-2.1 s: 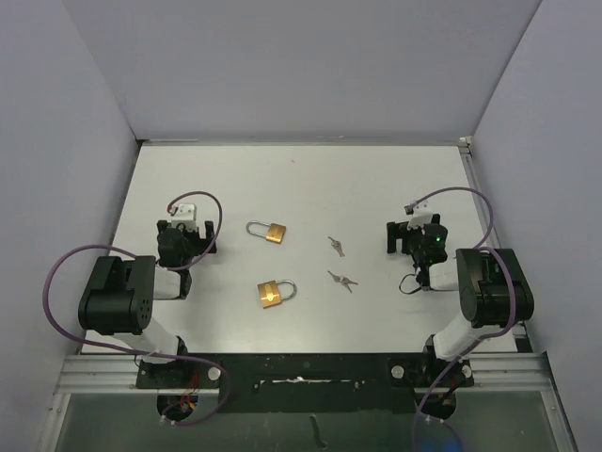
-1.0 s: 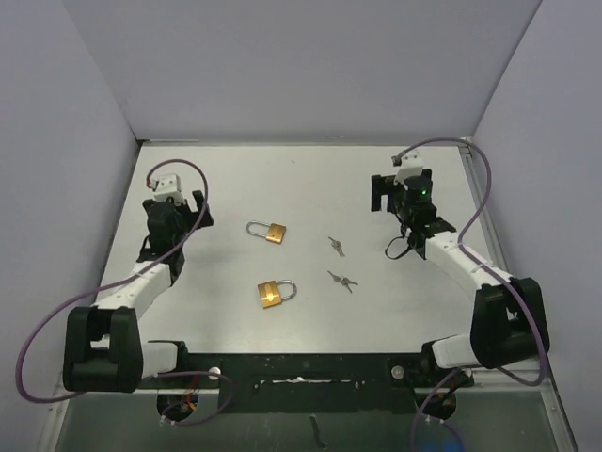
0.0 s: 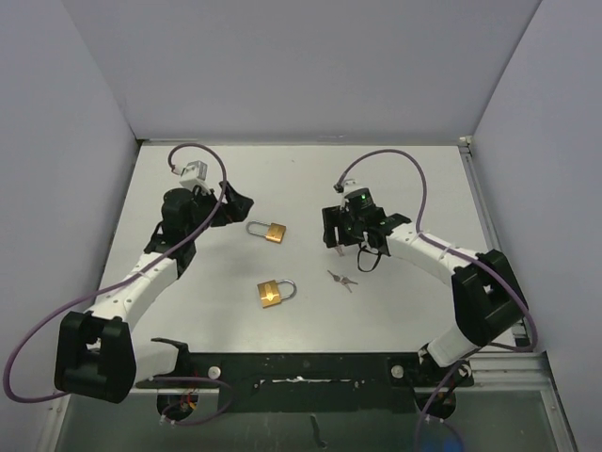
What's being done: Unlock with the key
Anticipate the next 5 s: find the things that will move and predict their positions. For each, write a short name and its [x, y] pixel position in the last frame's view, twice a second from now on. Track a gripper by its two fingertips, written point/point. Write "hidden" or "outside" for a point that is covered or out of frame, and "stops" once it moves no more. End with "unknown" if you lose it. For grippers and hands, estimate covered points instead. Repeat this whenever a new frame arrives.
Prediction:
small silver key set: [336, 246] [336, 246] hidden hidden hidden hidden [336, 234] stops
robot's right gripper: [326, 239]/[347, 234] [324, 250]/[343, 247] [319, 255]/[338, 252] [320, 253]/[339, 251] [328, 236]/[348, 234] [330, 233]/[343, 232] [330, 232]/[341, 232] [334, 234]/[340, 234] [338, 234]/[340, 234] [339, 234]/[344, 234] [338, 229]/[344, 228]

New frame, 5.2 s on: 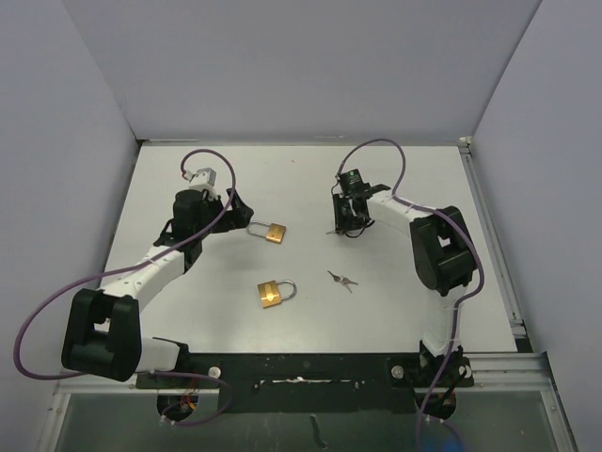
small silver key set: [336, 232] [337, 230] [338, 232] [340, 230] [341, 226] [340, 219] [335, 214] [332, 222] [331, 226] stops
robot's left gripper: [224, 214]/[252, 211] [225, 215]/[252, 212] [225, 216]/[252, 212] [244, 207]/[268, 206] [276, 218]/[294, 217] [300, 229]/[319, 238] [310, 230]/[326, 248] [318, 223]/[332, 241] [330, 224]/[338, 239] [335, 230]/[338, 236] [336, 235]/[337, 236]
robot's right gripper: [337, 230]/[343, 229] [339, 230]/[342, 230] [339, 228]/[341, 228] [342, 223]/[343, 223] [341, 219]/[343, 219] [341, 215]/[342, 215] [334, 205]/[335, 205] [332, 215]/[333, 215] stops

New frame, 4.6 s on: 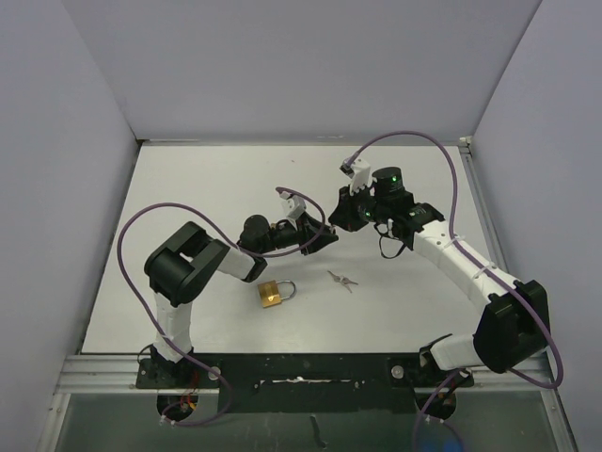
small silver key set: [332, 227] [333, 227] [334, 230] [336, 231] [336, 232] [336, 234] [336, 237] [338, 236] [338, 239] [344, 236] [349, 233]
robot's right gripper: [330, 219]/[331, 218] [331, 218]/[333, 217] [334, 220]/[335, 220] [334, 220]/[336, 220] [335, 223]/[337, 223] [337, 227]/[340, 225] [338, 225]/[350, 220] [338, 225]/[351, 224] [340, 226]/[352, 227] [348, 228]/[359, 230] [353, 224]/[361, 227]

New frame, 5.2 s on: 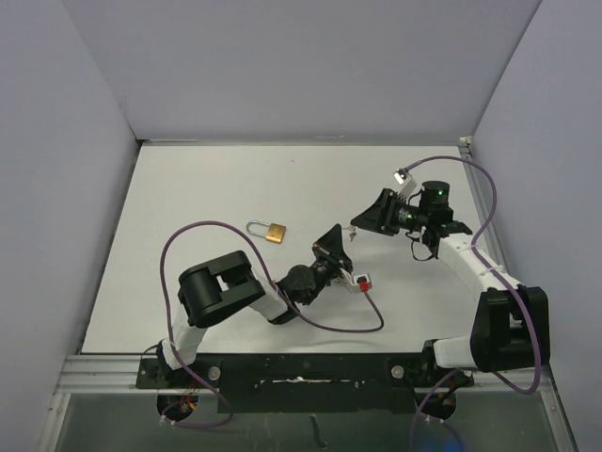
small silver key set: [351, 232] [355, 234] [354, 232] [355, 232] [357, 229] [362, 221] [366, 224] [362, 231] [358, 237] stops
robot's left gripper: [340, 226]/[341, 226] [344, 224]/[344, 225] [346, 223]/[346, 223] [346, 222]/[346, 223] [345, 221]/[345, 222] [336, 216]/[342, 233] [284, 187]/[310, 211] [280, 190]/[300, 215] [278, 218]/[291, 241] [266, 218]/[282, 238] [261, 214]/[279, 230]
robot's right gripper: [353, 222]/[358, 224] [352, 223]/[355, 225] [353, 225]/[354, 225] [353, 225]/[355, 225] [355, 224]/[356, 224] [363, 215]/[364, 215] [368, 219]/[369, 219] [363, 226]/[364, 226] [359, 231]/[360, 232] stops

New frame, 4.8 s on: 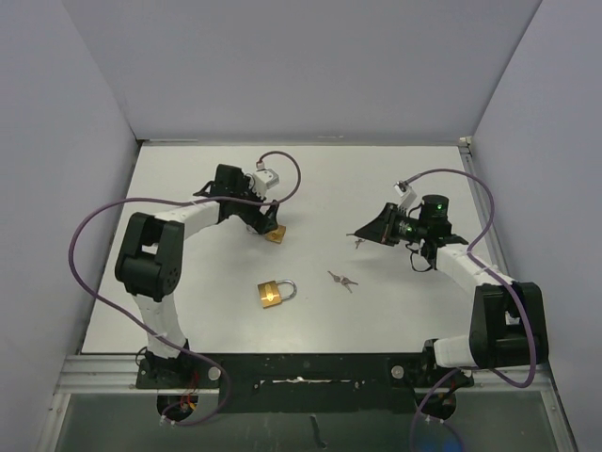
robot's left gripper: [260, 210]/[278, 227] [261, 216]/[280, 229] [260, 224]/[280, 235] [263, 233]/[284, 245] [261, 232]/[285, 247] [261, 229]/[284, 245] [262, 229]/[285, 245] [262, 228]/[285, 244] [263, 221]/[286, 236] [264, 221]/[286, 236] [267, 224]/[284, 235]

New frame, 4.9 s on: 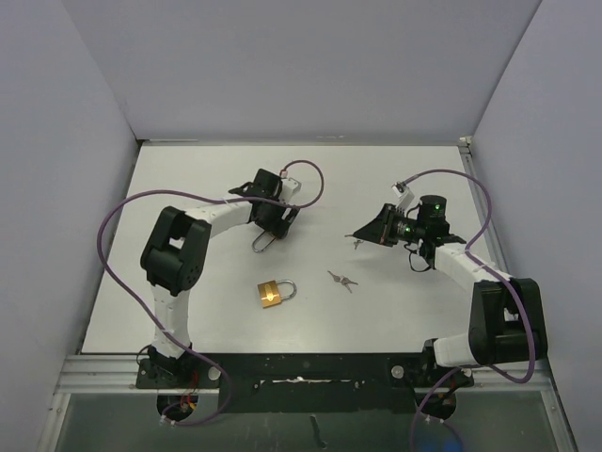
long-shackle brass padlock: [270, 235] [269, 235] [280, 246] [288, 253] [297, 251] [302, 250] [303, 250] [303, 250] [304, 250] [304, 250] [304, 255]
small silver key set: [355, 240] [355, 240] [353, 242] [350, 247] [341, 250] [337, 246] [333, 247] stops
robot's left gripper: [266, 224]/[285, 236] [268, 227]/[281, 234] [283, 239]/[293, 250] [300, 236]/[306, 251] [307, 234]/[311, 251] [314, 237]/[317, 255] stops
robot's right gripper: [355, 234]/[356, 234] [355, 234]/[356, 234] [354, 235]/[355, 235] [349, 241]/[351, 241] [341, 243]/[342, 243] [336, 240]/[337, 240] [331, 242]/[332, 242] stops

